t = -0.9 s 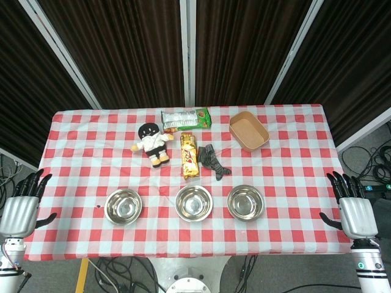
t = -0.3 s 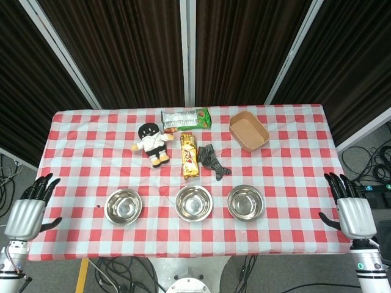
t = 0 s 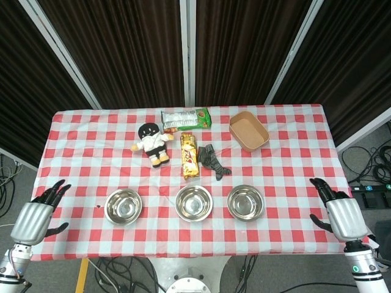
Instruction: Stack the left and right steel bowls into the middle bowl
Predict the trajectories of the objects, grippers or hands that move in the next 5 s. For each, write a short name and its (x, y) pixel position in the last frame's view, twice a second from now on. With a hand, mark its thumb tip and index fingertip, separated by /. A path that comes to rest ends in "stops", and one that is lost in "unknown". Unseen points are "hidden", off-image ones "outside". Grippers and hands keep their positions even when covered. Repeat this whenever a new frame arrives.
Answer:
steel bowl: (123, 207) (123, 207) (123, 207) (123, 207) (123, 207) (123, 207) (122, 207) (123, 206) (122, 206) (120, 204) (113, 202)
left hand: (67, 224)/(70, 186) (75, 239)/(86, 212) (84, 245)/(94, 217) (98, 245)/(110, 218) (104, 240)/(116, 214) (105, 235)/(116, 211) (105, 232)/(115, 209) (110, 226)/(117, 207) (114, 223)/(119, 206) (113, 222)/(119, 206) (112, 220)/(117, 206)
right hand: (310, 215)/(310, 179) (296, 228)/(288, 206) (276, 227)/(267, 209) (269, 226)/(261, 207) (266, 224)/(258, 204) (261, 221)/(254, 202) (256, 220)/(248, 203) (255, 218)/(248, 201) (256, 217)/(250, 198) stops

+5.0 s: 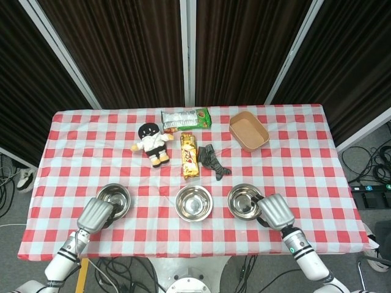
steel bowl: (113, 201) (108, 198) (95, 189) (85, 183) (83, 184) (87, 185) (67, 181) (58, 181) (69, 182) (126, 200) (166, 198)
steel bowl: (246, 201) (246, 201) (246, 201) (245, 199) (249, 197) (248, 192) (213, 197) (194, 203) stops
left hand: (112, 220)/(117, 206) (108, 217)/(113, 202) (97, 209)/(100, 193) (87, 206)/(90, 189) (86, 206)/(89, 190) (89, 207)/(92, 190) (71, 206)/(73, 187) (64, 205)/(66, 187) (74, 207)/(76, 188) (124, 222)/(132, 205) (160, 219)/(170, 203)
right hand: (257, 218)/(252, 199) (257, 222)/(250, 203) (253, 221)/(245, 203) (249, 217)/(242, 204) (251, 218)/(243, 202) (251, 213)/(243, 196) (219, 219)/(210, 203) (204, 219)/(194, 205) (225, 208)/(213, 188) (262, 194)/(254, 168) (273, 183)/(270, 153)

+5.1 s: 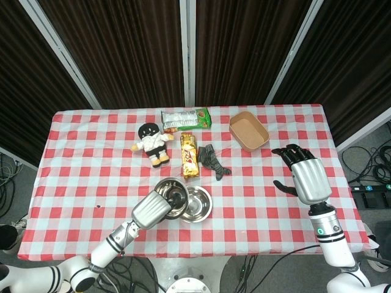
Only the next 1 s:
steel bowl: (170, 198) (190, 202) (194, 204)
left hand: (164, 219)/(174, 203) (183, 223)/(192, 207) (186, 224)/(195, 211)
right hand: (274, 182)/(272, 151) (286, 174)/(289, 142) (287, 173)/(290, 142)

